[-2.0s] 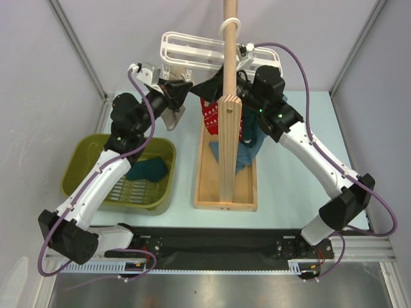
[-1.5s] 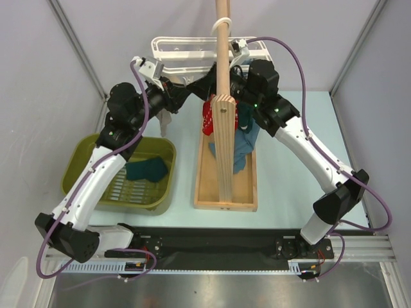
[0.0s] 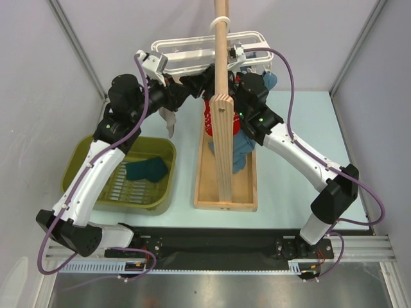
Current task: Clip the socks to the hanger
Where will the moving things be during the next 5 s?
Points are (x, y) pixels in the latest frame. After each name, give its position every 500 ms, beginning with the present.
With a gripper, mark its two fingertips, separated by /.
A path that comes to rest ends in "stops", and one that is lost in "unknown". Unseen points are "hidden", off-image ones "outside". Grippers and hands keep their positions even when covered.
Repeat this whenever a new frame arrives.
white clip hanger: (213, 54) (218, 54) (224, 55) (227, 55) stops
beige sock: (169, 107) (172, 106) (176, 104) (177, 105) stops
robot's left gripper: (190, 88)/(192, 89) (184, 87)/(192, 91) (134, 106)/(146, 107) (140, 163)/(151, 156) (146, 166)/(157, 161) (143, 149)/(143, 149) (139, 158)/(154, 151) (144, 167)/(154, 161) (146, 162)/(146, 162) (140, 161)/(153, 155) (147, 168)/(158, 161)
robot's right gripper: (181, 78)/(190, 76) (186, 75)/(186, 75) (189, 74)/(190, 74) (192, 77)/(192, 77) stops

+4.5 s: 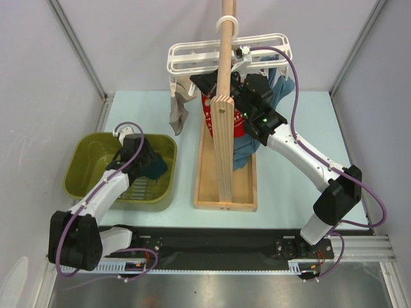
dark teal sock: (148, 167) (150, 164) (147, 160) (147, 149) (151, 140) (152, 144) (146, 149) (148, 159) (154, 164) stops
robot's left gripper: (140, 161)/(153, 155) (147, 168)/(158, 161) (146, 162)/(146, 162) (143, 151)/(143, 151) (148, 140)/(148, 140) (154, 143)/(154, 143) (142, 151)/(142, 151) (149, 160)/(149, 160) (151, 155)/(161, 153) (140, 156)/(151, 152) (139, 172)/(147, 166)

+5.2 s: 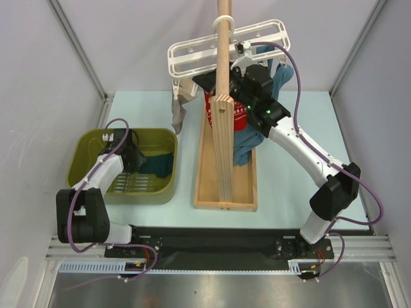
white clip hanger: (229, 50) (228, 50) (228, 49) (227, 49) (225, 51) (222, 53) stops
beige sock: (180, 104) (178, 104) (178, 104) (179, 104) (179, 106) (180, 110) (181, 113) stops
dark teal sock: (156, 166) (156, 165) (157, 157) (164, 150) (193, 141) (202, 139) (202, 130) (201, 127) (201, 124) stops
robot's left gripper: (136, 169)/(144, 163) (139, 167)/(143, 165) (141, 161)/(141, 161) (155, 137)/(155, 137) (188, 133)/(188, 133) (195, 122)/(195, 122) (197, 118)/(197, 118) (198, 117)/(198, 117) (195, 114)/(195, 114) (197, 109)/(197, 109) (199, 107)/(199, 107)
robot's right gripper: (197, 78)/(197, 78) (197, 79)/(197, 79) (198, 80)/(198, 80) (198, 82)/(198, 82) (195, 83)/(196, 83) (194, 85)/(195, 85) (195, 85)/(195, 85) (196, 86)/(196, 86) (196, 88)/(196, 88) (196, 87)/(196, 87) (193, 93)/(197, 94)

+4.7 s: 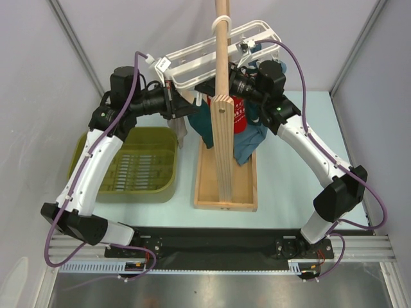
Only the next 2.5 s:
beige sock: (180, 116) (182, 112) (175, 107) stops
dark teal sock: (202, 123) (202, 121) (200, 114) stops
robot's left gripper: (197, 109)/(197, 109) (197, 106)/(199, 106) (177, 108)/(194, 107) (156, 118)/(175, 118) (148, 160)/(166, 159) (163, 174)/(174, 177)
robot's right gripper: (196, 88)/(197, 88) (191, 96)/(199, 97) (198, 103)/(211, 105) (218, 117)/(234, 119) (256, 170)/(275, 174) (253, 180)/(264, 179)

